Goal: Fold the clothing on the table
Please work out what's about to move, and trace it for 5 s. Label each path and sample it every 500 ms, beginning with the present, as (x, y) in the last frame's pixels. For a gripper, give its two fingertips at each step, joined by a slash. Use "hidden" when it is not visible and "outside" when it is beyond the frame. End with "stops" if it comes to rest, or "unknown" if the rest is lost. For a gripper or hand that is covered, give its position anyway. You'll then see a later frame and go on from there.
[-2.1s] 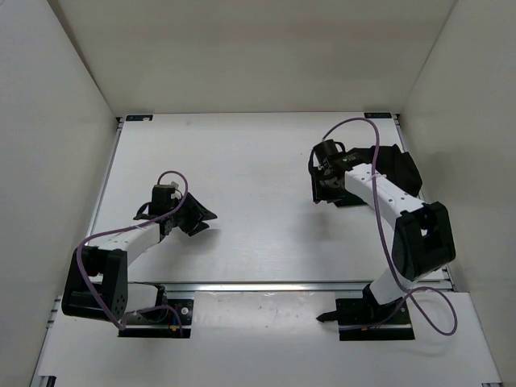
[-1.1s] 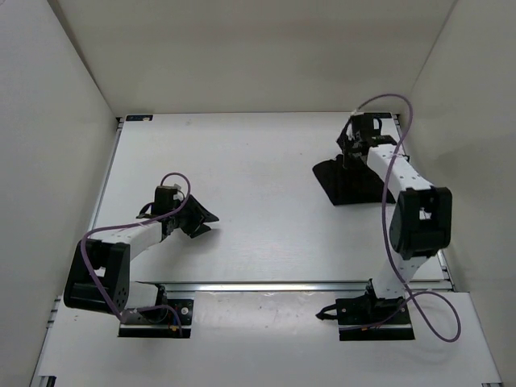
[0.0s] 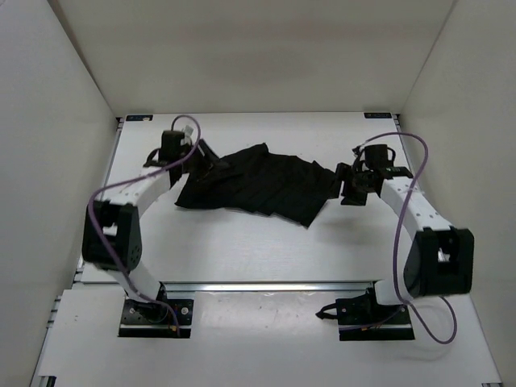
black pleated skirt: (259, 184) (259, 184) (260, 187) (259, 190) (241, 223) (241, 223) (243, 220) (260, 106) (259, 189) (258, 186) (256, 185)
left gripper: (229, 165)/(211, 176) (258, 147)/(239, 160) (252, 163)/(247, 168) (242, 168)/(238, 171) (227, 195)/(221, 198) (241, 178)/(226, 181) (242, 183)/(237, 184) (214, 93)/(211, 97) (215, 236)/(205, 244) (218, 231)/(213, 236) (215, 220)/(213, 223)
right gripper: (328, 198)/(342, 204) (318, 190)/(331, 197) (321, 190)/(325, 194) (313, 185)/(317, 187) (302, 228)/(305, 230) (301, 229)/(304, 231) (301, 220)/(305, 222) (317, 103)/(320, 107) (319, 227)/(330, 235) (319, 223)/(330, 230) (316, 217)/(319, 220)

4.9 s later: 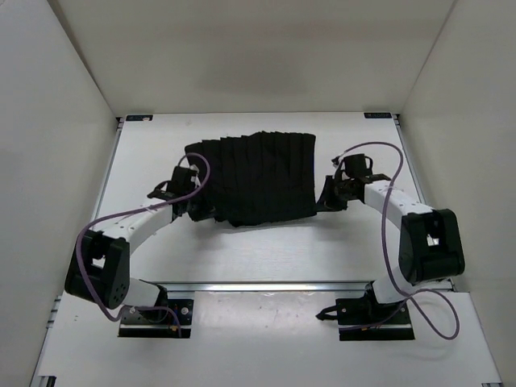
black pleated skirt: (255, 177) (261, 214) (262, 182) (252, 183) (248, 183) (256, 185) (282, 190) (290, 195) (275, 200) (277, 195) (281, 191)
left gripper: (217, 212)/(214, 215) (210, 251)/(207, 254) (217, 163)/(213, 166) (208, 171)/(197, 190) (198, 184)/(189, 201) (197, 197)/(191, 215) (231, 200)/(228, 207) (250, 209)/(247, 214) (246, 210)/(242, 216) (226, 186)/(216, 201) (203, 176)/(190, 197)
right gripper: (315, 208)/(318, 211) (321, 254)/(323, 257) (323, 160)/(330, 164) (314, 189)/(325, 197) (306, 193)/(314, 199) (309, 195)/(314, 198) (333, 192)/(337, 196) (324, 174)/(329, 177) (270, 197)/(275, 199) (259, 205)/(268, 205) (251, 189)/(267, 190)

